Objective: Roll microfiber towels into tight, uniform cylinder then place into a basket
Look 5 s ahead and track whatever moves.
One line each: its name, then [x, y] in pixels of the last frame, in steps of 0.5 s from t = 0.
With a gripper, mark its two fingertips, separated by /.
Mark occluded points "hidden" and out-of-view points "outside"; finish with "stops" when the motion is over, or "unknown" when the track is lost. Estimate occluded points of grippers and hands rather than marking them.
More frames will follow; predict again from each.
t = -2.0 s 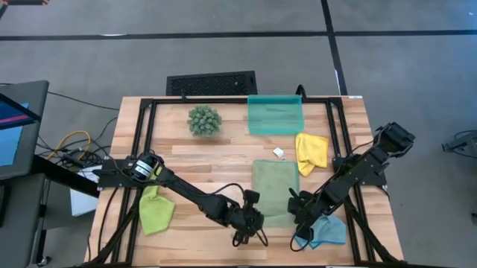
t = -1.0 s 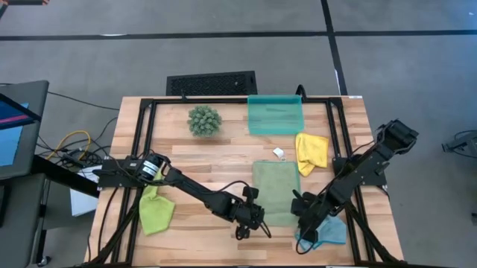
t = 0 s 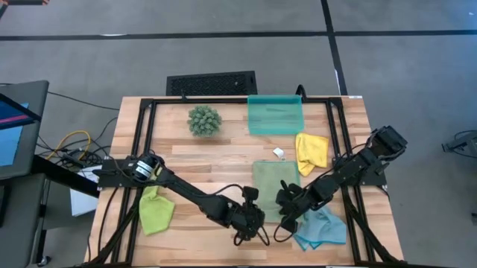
sage green towel: [277, 191] [277, 191] [277, 191] [277, 191] [277, 191] [278, 195] [278, 202] [277, 206] [277, 206] stops
robot's left gripper: [260, 210]/[260, 210] [256, 211]/[256, 211] [256, 211]/[256, 211] [256, 211]/[256, 211] [256, 211]/[256, 211] [261, 214]/[261, 214] [263, 224]/[263, 224] [259, 234]/[259, 234] [262, 225]/[262, 225] [264, 230]/[264, 230] [258, 219]/[258, 219]
robot's right gripper: [280, 213]/[280, 212] [281, 214]/[282, 213] [282, 222]/[282, 217] [279, 233]/[275, 222] [277, 224]/[275, 216] [279, 223]/[278, 222] [280, 230]/[280, 229] [279, 233]/[278, 231] [277, 226]/[277, 225] [277, 219]/[276, 217] [277, 219]/[276, 216]

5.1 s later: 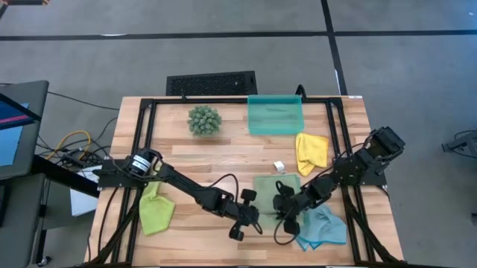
robot's left gripper: [256, 219]/[256, 219] [252, 213]/[252, 213] [262, 217]/[262, 217] [259, 215]/[259, 215] [259, 215]/[259, 215] [267, 221]/[267, 221] [265, 212]/[265, 212] [262, 211]/[262, 211] stops
robot's right gripper: [276, 218]/[276, 214] [275, 216]/[275, 211] [275, 215]/[275, 211] [276, 218]/[276, 211] [289, 217]/[289, 214] [291, 219]/[291, 217] [288, 217]/[288, 215] [290, 214]/[291, 207] [289, 213]/[289, 210] [290, 212]/[290, 209] [281, 225]/[279, 216]

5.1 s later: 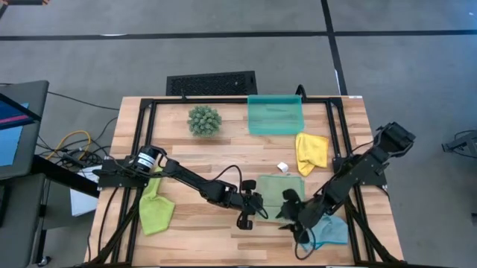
sage green towel: [280, 199] [281, 200] [282, 204] [283, 209] [283, 214] [281, 216] [278, 215] [277, 213] [276, 210] [276, 208] [277, 206]
robot's left gripper: [260, 208]/[260, 208] [260, 208]/[260, 208] [266, 210]/[265, 210] [262, 224]/[262, 224] [263, 224]/[263, 225] [257, 207]/[257, 207] [258, 217]/[258, 218] [257, 217]/[257, 217] [255, 214]/[255, 214] [260, 226]/[260, 226] [254, 209]/[254, 209]
robot's right gripper: [280, 230]/[277, 218] [279, 225]/[277, 216] [279, 222]/[279, 221] [281, 230]/[280, 229] [284, 231]/[284, 230] [286, 233]/[285, 232] [282, 230]/[281, 229] [280, 223]/[280, 221] [276, 216]/[276, 213] [275, 215]/[274, 206] [276, 212]/[275, 205]

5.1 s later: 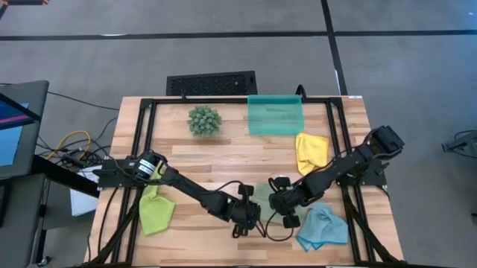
sage green towel: [277, 205] [278, 204] [279, 203] [279, 203] [278, 202] [278, 202] [279, 208] [281, 214] [284, 215] stops
robot's left gripper: [254, 209]/[254, 209] [254, 210]/[254, 210] [264, 209]/[264, 209] [257, 201]/[257, 201] [257, 202]/[257, 202] [257, 203]/[257, 203] [267, 205]/[267, 205] [260, 218]/[260, 218] [256, 212]/[256, 212] [265, 222]/[265, 222] [268, 213]/[268, 213]
robot's right gripper: [278, 210]/[277, 204] [287, 219]/[286, 215] [292, 215]/[292, 213] [292, 214]/[291, 211] [280, 222]/[279, 211] [274, 216]/[274, 206] [278, 220]/[278, 219] [281, 223]/[281, 222] [282, 214]/[282, 212] stops

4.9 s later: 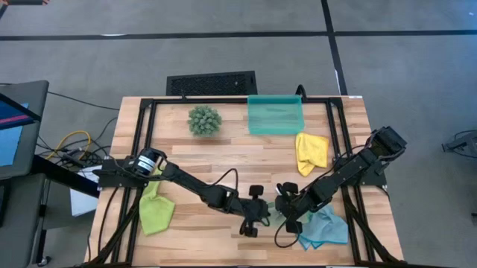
sage green towel: [285, 214] [284, 213] [282, 212] [282, 211] [282, 211] [282, 211] [281, 213] [279, 213] [279, 213] [278, 212] [274, 198]
robot's left gripper: [270, 215]/[270, 216] [263, 210]/[263, 210] [263, 210]/[263, 210] [263, 204]/[263, 204] [262, 204]/[262, 204] [262, 201]/[262, 202] [260, 206]/[260, 206] [256, 205]/[256, 205] [254, 209]/[254, 209] [240, 197]/[240, 197] [216, 183]/[216, 183]
robot's right gripper: [280, 212]/[280, 210] [280, 215]/[280, 209] [291, 213]/[291, 207] [294, 210]/[294, 210] [293, 213]/[294, 206] [287, 212]/[287, 206] [283, 212]/[283, 208] [276, 210]/[277, 198] [277, 210]/[279, 200] [277, 208]/[277, 207] [272, 181]/[272, 180]

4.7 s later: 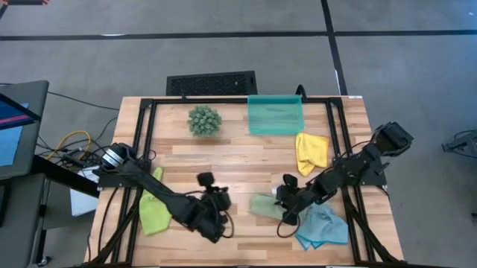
sage green towel: [276, 208] [272, 191] [268, 182] [264, 206] [263, 208] [262, 209] [259, 209] [256, 203] [253, 201] stops
robot's left gripper: [227, 187]/[227, 187] [215, 183]/[215, 183] [218, 185]/[218, 186] [238, 207]/[238, 207] [248, 215]/[248, 215] [248, 212]/[248, 212] [252, 213]/[252, 213] [245, 200]/[245, 200] [246, 198]/[246, 198] stops
robot's right gripper: [274, 202]/[274, 201] [272, 167]/[272, 165] [267, 185]/[267, 183] [260, 207]/[260, 205] [256, 209]/[254, 198] [257, 207]/[256, 195] [262, 213]/[259, 200] [260, 215]/[258, 207] [257, 216]/[255, 207] [256, 209]/[254, 199] [256, 198]/[256, 193]

